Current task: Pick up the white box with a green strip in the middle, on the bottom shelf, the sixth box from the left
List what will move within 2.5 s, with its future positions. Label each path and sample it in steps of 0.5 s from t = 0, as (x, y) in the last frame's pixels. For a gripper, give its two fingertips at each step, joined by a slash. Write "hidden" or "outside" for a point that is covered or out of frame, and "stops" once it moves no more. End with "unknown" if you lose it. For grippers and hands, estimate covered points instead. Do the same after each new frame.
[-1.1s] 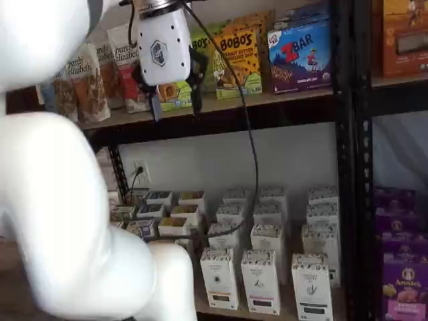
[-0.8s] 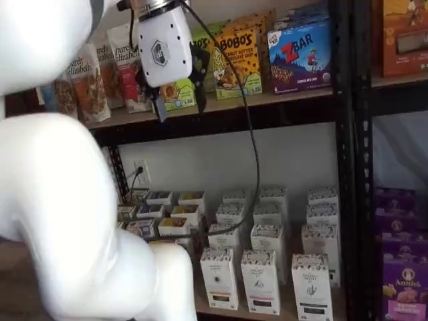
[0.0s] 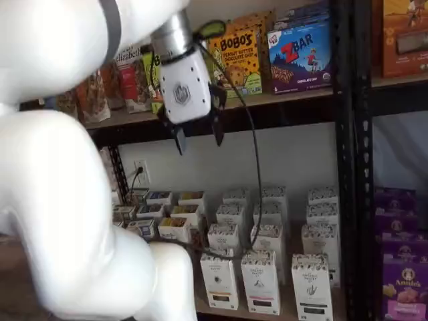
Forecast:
gripper: (184, 147)/(218, 139) (198, 185)/(229, 180) (209, 216)/(239, 212) (219, 240)/(248, 236) (234, 245)/(261, 242) (260, 250)/(286, 248)

